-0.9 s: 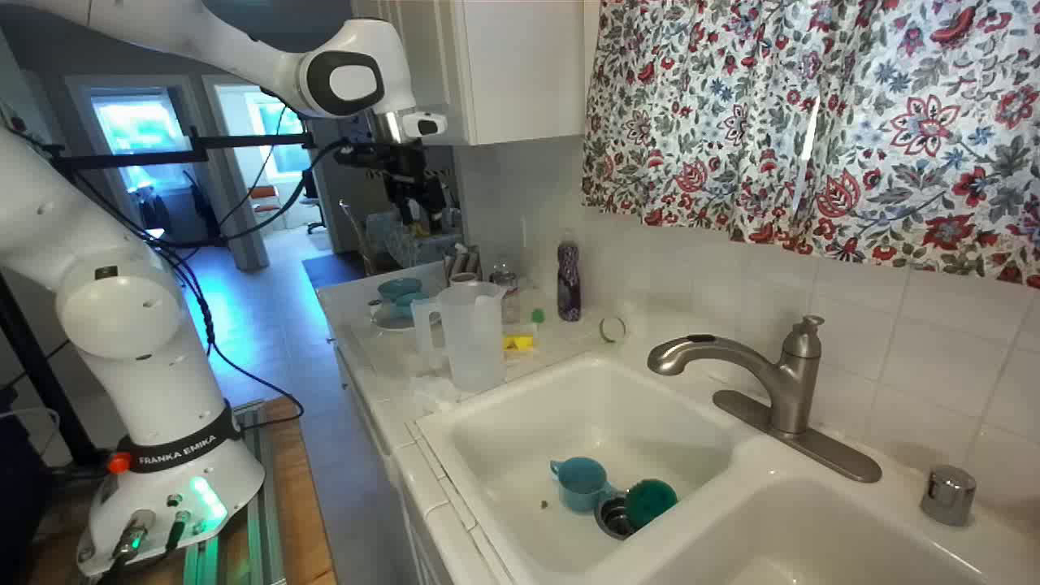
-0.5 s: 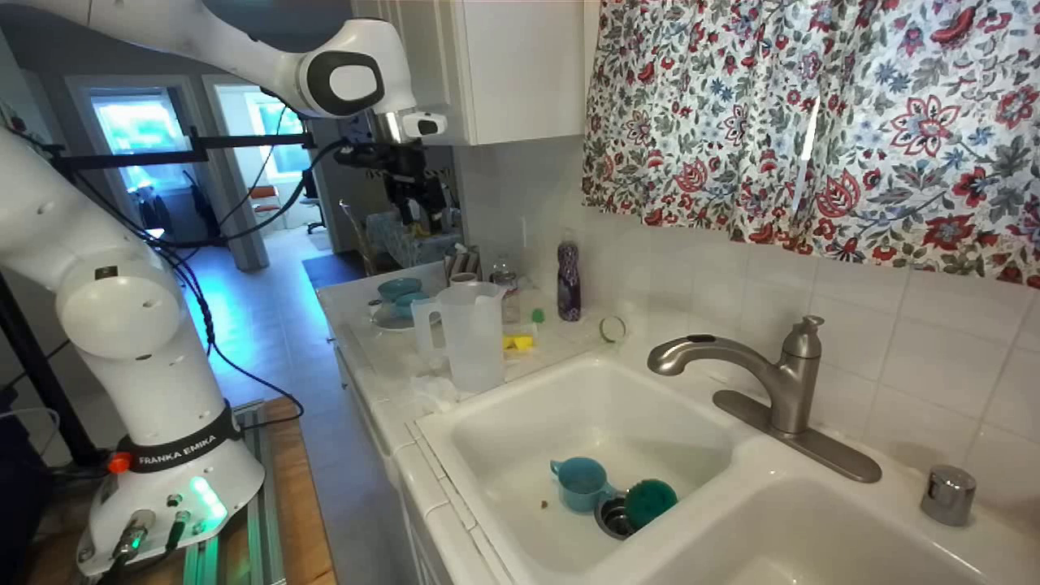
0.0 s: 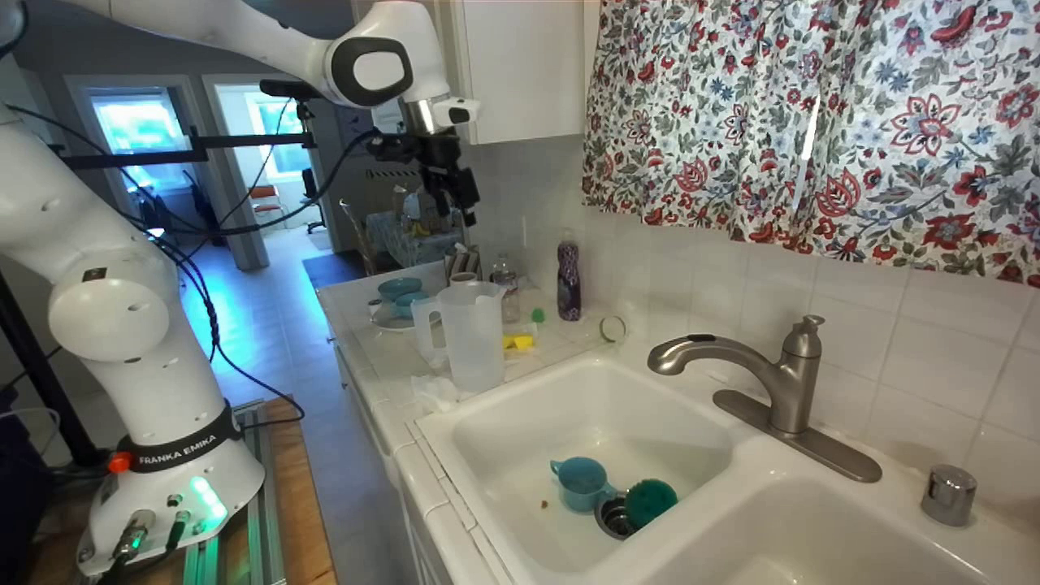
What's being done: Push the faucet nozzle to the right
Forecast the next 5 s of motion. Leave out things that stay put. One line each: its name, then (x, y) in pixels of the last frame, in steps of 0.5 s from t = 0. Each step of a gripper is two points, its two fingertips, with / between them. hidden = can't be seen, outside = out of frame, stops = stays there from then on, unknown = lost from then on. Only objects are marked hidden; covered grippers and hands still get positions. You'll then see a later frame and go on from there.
metal faucet nozzle: (726, 357) (726, 357) (726, 357) (726, 357) (726, 357) (726, 357) (726, 357) (729, 362) (737, 374) (751, 388) (777, 400)
gripper: (472, 225)/(448, 217) (543, 230)/(521, 218) (599, 272)/(578, 257) (649, 309)/(624, 293) (669, 322)/(641, 304) (683, 325)/(654, 306) (692, 359)/(663, 333) (699, 385)/(670, 354) (736, 396)/(696, 369) (783, 412)/(728, 385) (824, 424)/(761, 395)

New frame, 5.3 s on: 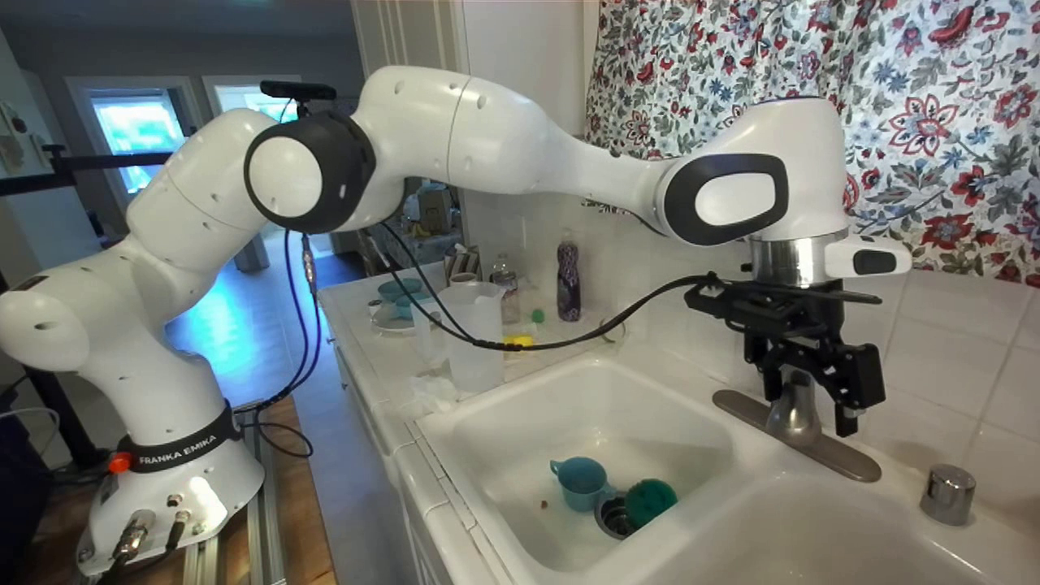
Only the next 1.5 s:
gripper: (844, 431)/(777, 401) (856, 432)/(788, 401) (834, 405)/(755, 385) (750, 353)/(695, 334)

